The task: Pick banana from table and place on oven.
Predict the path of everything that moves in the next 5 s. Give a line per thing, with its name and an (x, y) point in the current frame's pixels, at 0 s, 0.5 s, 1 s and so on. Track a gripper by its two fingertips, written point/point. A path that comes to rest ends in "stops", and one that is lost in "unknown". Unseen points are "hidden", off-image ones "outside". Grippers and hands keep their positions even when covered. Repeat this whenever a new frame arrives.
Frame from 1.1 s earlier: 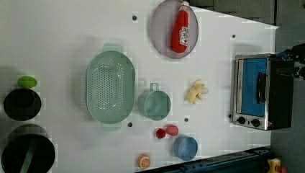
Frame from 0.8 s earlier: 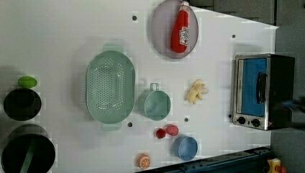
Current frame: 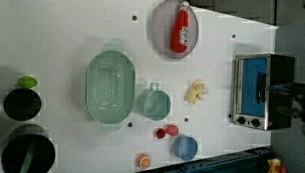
plush peeled banana: (195, 92) (195, 92) (195, 92) (195, 92) (195, 91) (198, 90) (227, 87) (285, 83) (293, 86) (292, 88) (298, 89)
black robot gripper: (268, 88)/(276, 109) (218, 89)/(230, 104) (202, 88)/(214, 102) (193, 89)/(204, 102) (189, 90)/(199, 99) (193, 90)/(199, 95) (222, 85)/(229, 92) (280, 80)/(287, 89) (288, 84)/(295, 91) (287, 87)/(294, 92) (293, 88)/(301, 94)

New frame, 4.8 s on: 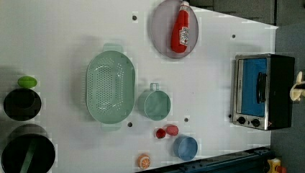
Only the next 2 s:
plush peeled banana: (299, 88) (296, 91) (283, 94) stops
black robot gripper: (294, 87)/(301, 93) (292, 89)/(300, 95) (292, 84)/(304, 102) (298, 86)/(304, 103) outside

